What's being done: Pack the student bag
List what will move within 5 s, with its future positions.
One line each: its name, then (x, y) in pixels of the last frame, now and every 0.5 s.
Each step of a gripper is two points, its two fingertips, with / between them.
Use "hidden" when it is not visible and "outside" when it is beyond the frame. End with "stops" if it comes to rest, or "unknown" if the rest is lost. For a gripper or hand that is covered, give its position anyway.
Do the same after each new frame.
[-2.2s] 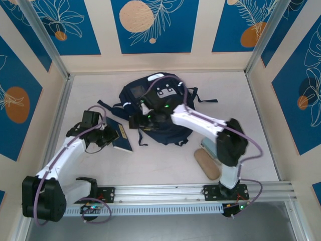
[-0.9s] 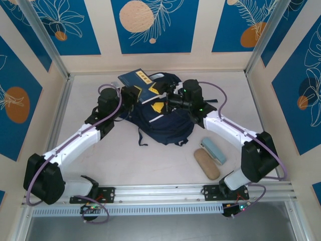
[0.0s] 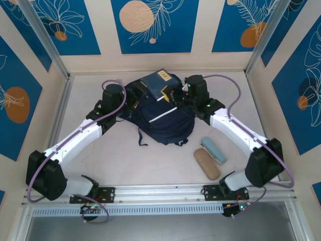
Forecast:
blue book with yellow label: (160, 85) (205, 83) (217, 88) (217, 89) (216, 94) (213, 101) (204, 105) (192, 108) (182, 110) hidden hidden
robot's left gripper: (139, 99)/(145, 87) (158, 102)/(175, 102) (171, 112)/(182, 119) (168, 115)/(175, 122) (171, 113)/(171, 113) (172, 95)/(172, 95) (176, 89)/(176, 89) (178, 90)/(178, 90) (178, 90)/(178, 90) (177, 89)/(177, 89) (176, 88)/(176, 88)
robot's right gripper: (163, 91)/(163, 92) (204, 90)/(205, 91) (217, 97)/(218, 98) (216, 97)/(217, 98) (216, 99)/(217, 100) (213, 108)/(214, 109) (212, 118)/(213, 119) (190, 121)/(191, 122) (180, 115)/(180, 116) (170, 109)/(171, 110) (166, 108)/(169, 115)

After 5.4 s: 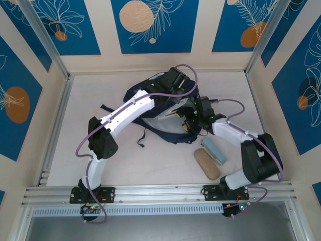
robot's left gripper: (175, 90)/(175, 90) (169, 92)/(178, 94) (127, 112)/(144, 112) (128, 122)/(141, 125) (135, 120)/(141, 123) (139, 120)/(142, 121) (139, 121)/(139, 121) (139, 125)/(139, 125) (143, 131)/(143, 131) (134, 127)/(140, 129) (137, 126)/(142, 128)
robot's right gripper: (177, 114)/(183, 124) (207, 115)/(214, 127) (190, 115)/(201, 125) (177, 115)/(189, 123) (177, 115)/(189, 124) (177, 116)/(189, 124) (175, 118)/(187, 126) (175, 127)/(185, 134) (174, 128)/(181, 133) stops

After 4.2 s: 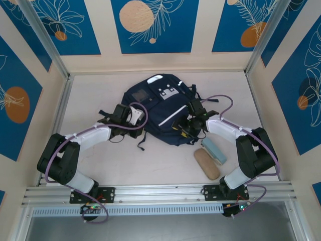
robot's left gripper: (142, 130)/(142, 130) (135, 129)/(140, 131) (139, 126)/(143, 128) (140, 126)/(140, 126) (140, 130)/(140, 130) (149, 138)/(149, 138) (158, 139)/(162, 141) (129, 122)/(145, 121) (112, 131)/(128, 124) (113, 135)/(128, 127) (116, 134)/(131, 126)
robot's right gripper: (174, 128)/(181, 133) (174, 128)/(181, 133) (174, 128)/(181, 133) (174, 128)/(180, 133) (171, 130)/(176, 134) (170, 130)/(175, 134) (170, 129)/(175, 133) (173, 127)/(181, 130) (153, 138)/(160, 138) (154, 138)/(159, 138) (160, 140)/(165, 141)

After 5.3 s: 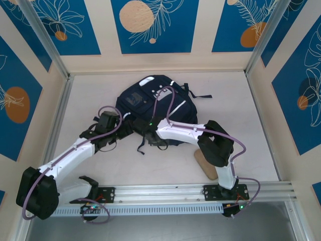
navy blue backpack: (156, 109) (156, 109) (154, 110) (154, 110) (152, 110) (143, 114) (141, 114) (141, 114) (141, 114) (139, 114) (138, 114)
robot's left gripper: (118, 135)/(132, 127) (124, 134)/(136, 126) (137, 132)/(143, 127) (139, 130)/(139, 130) (135, 129)/(137, 128) (107, 130)/(117, 124) (114, 138)/(121, 130) (120, 136)/(122, 134) (121, 136)/(121, 136) (110, 132)/(118, 127) (111, 136)/(120, 127)
robot's right gripper: (160, 140)/(164, 140) (161, 140)/(162, 140) (153, 139)/(154, 139) (158, 142)/(158, 142) (173, 141)/(174, 141) (132, 141)/(133, 141) (129, 141)/(130, 141) (131, 143)/(132, 142) (157, 141)/(158, 141) (149, 142)/(149, 142) (131, 141)/(131, 141)

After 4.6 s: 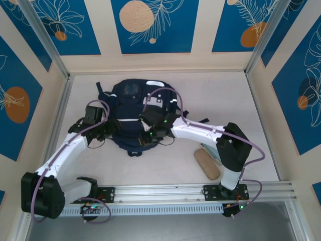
robot's left gripper: (108, 133)/(118, 127) (112, 136)/(120, 127) (113, 142)/(119, 135) (116, 140)/(119, 137) (118, 138)/(118, 138) (114, 138)/(114, 138) (114, 137)/(121, 132) (128, 124)/(140, 127) (143, 125)/(151, 132) (147, 127)/(147, 127) (151, 110)/(151, 110)
robot's right gripper: (143, 142)/(143, 142) (131, 142)/(131, 142) (130, 143)/(130, 143) (131, 146)/(131, 146) (145, 142)/(145, 142) (159, 138)/(160, 138) (147, 141)/(155, 140) (163, 130)/(174, 133) (172, 125)/(182, 131) (173, 125)/(183, 132) (171, 127)/(181, 130)

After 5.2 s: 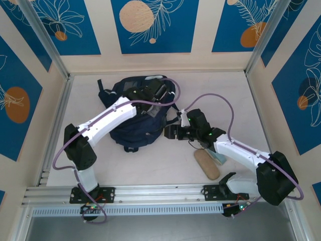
robot's left gripper: (150, 105)/(150, 105) (150, 102)/(150, 102) (150, 101)/(150, 101) (151, 102)/(151, 102) (154, 103)/(154, 103) (154, 103)/(154, 103) (155, 104)/(155, 104) (155, 108)/(155, 108) (147, 108)/(155, 113) (146, 128)/(154, 134) (153, 134)/(155, 135)
robot's right gripper: (164, 131)/(173, 131) (152, 134)/(158, 132) (149, 134)/(152, 133) (160, 136)/(160, 136) (169, 135)/(169, 135) (169, 136)/(170, 136) (174, 135)/(174, 135) (178, 130)/(178, 130) (173, 130)/(174, 130) stops

